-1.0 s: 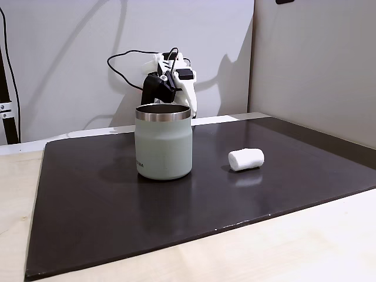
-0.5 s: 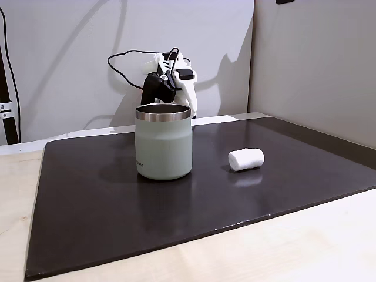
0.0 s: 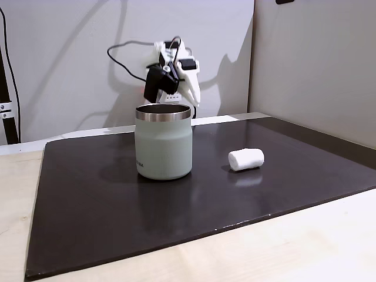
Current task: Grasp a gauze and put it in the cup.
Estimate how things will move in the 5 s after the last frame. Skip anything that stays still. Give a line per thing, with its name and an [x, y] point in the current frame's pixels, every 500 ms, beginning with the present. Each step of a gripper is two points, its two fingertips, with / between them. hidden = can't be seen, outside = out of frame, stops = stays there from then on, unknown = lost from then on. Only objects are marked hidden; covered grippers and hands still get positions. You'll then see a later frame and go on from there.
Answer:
white gauze roll: [246, 159] [246, 159] [246, 159] [246, 159] [246, 159] [242, 155] [232, 132] [219, 98] [206, 64] hidden hidden
white robot gripper: [199, 104]/[196, 107] [220, 102]/[213, 105] [241, 102]/[230, 106] [253, 128]/[237, 129] [257, 157]/[240, 154] [248, 160]/[239, 156] [236, 139]/[230, 136] [223, 105]/[217, 103] [210, 70]/[203, 70] [180, 62]/[184, 76] [150, 54]/[164, 81]

